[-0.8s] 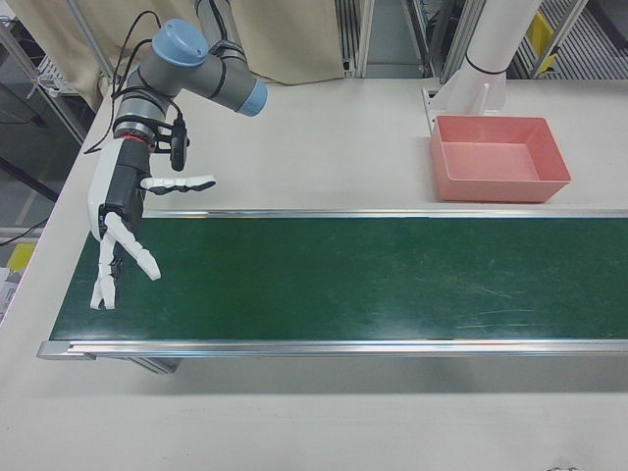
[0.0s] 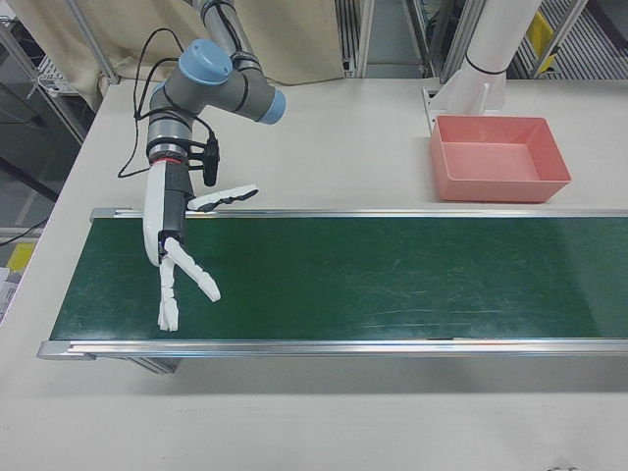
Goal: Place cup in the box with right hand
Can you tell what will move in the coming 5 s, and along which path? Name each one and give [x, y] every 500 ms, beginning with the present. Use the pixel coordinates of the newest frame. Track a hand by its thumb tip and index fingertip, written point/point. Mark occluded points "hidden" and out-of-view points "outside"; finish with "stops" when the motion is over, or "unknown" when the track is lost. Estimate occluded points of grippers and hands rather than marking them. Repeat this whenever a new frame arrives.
blue plastic cup: hidden hidden hidden hidden hidden hidden hidden [548, 263] [506, 263] [454, 262] [385, 261]
robot hand: [256, 189]/[217, 298] [266, 194]/[231, 302] [276, 199]/[244, 305] [282, 203]/[253, 307] [283, 206]/[255, 306] [284, 210]/[257, 305] [279, 205]/[251, 303] [272, 199]/[244, 301] [270, 199]/[240, 301] [268, 201]/[237, 301] [268, 212]/[241, 301]

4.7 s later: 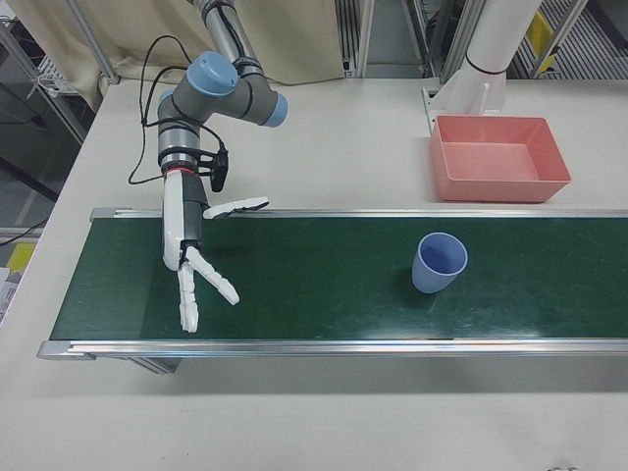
blue plastic cup: [439, 262] [361, 261] [284, 260] [243, 252] [247, 233] [306, 199] [404, 155] [499, 113] [490, 140] [481, 168] [481, 170]
robot hand: [268, 201]/[237, 301] [269, 217]/[243, 300] [269, 233]/[249, 300] [272, 235]/[257, 289] [276, 221]/[268, 267] [325, 186]/[334, 226] [408, 135]/[438, 172] [488, 86]/[540, 119] [502, 70]/[551, 111] [515, 53]/[561, 103] [474, 100]/[518, 138]

